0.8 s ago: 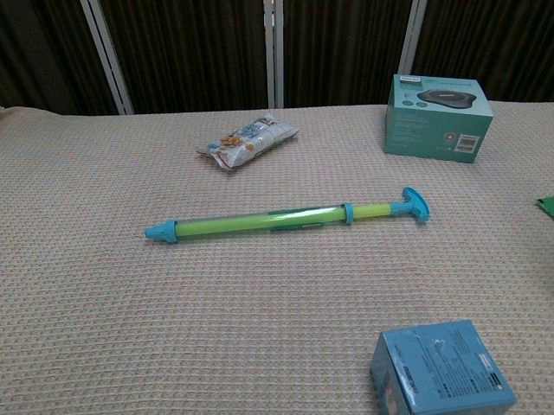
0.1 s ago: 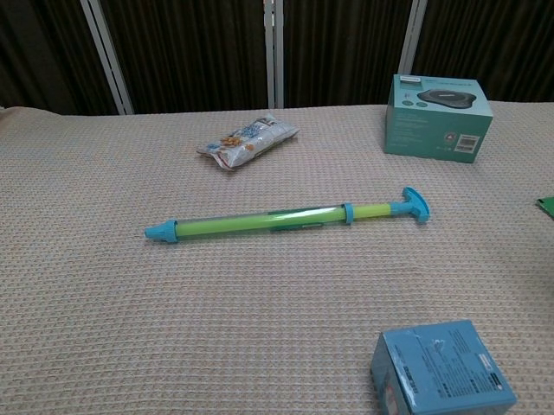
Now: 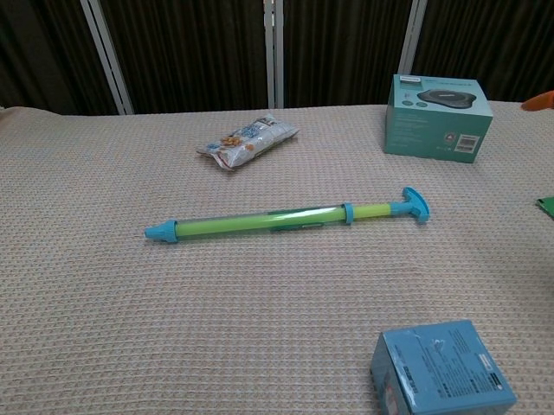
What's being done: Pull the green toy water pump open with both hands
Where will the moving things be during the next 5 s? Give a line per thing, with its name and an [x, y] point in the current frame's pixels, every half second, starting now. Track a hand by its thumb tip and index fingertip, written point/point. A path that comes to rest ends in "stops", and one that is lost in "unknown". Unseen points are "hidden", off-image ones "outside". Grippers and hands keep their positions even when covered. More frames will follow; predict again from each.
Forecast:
green and blue toy water pump: [287, 219] [287, 219] [287, 219] [287, 219] [287, 220] [296, 222] [305, 219] [308, 218] [309, 218] [311, 213] [314, 196]
left robot hand: outside outside outside outside outside [42, 245]/[87, 142] [141, 247]/[170, 190] [196, 242]/[215, 206] [204, 242]/[218, 217] [205, 237]/[215, 218] [171, 226]/[179, 209]
right robot hand: [552, 186]/[522, 107] [459, 204]/[438, 157] [381, 217]/[370, 198] [378, 218]/[370, 204] [379, 219]/[373, 208] [388, 221]/[383, 210] [395, 218]/[392, 207] [398, 215]/[394, 205] [400, 214]/[396, 204] [403, 207]/[400, 196] [430, 187]/[426, 175]

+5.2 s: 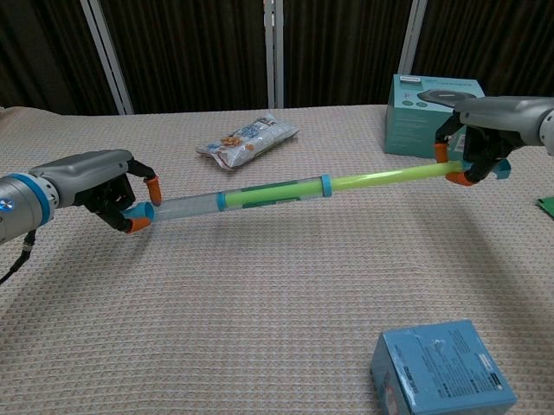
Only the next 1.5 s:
green and blue toy water pump: [315, 188] [308, 179] [306, 183] [281, 226]
left robot hand: [149, 221]/[158, 204] [85, 220]/[94, 203] [80, 223]/[90, 206] [31, 206]/[54, 112]
right robot hand: [447, 176]/[442, 164] [486, 163]/[482, 152] [490, 169]/[486, 156] [548, 188]/[506, 96]

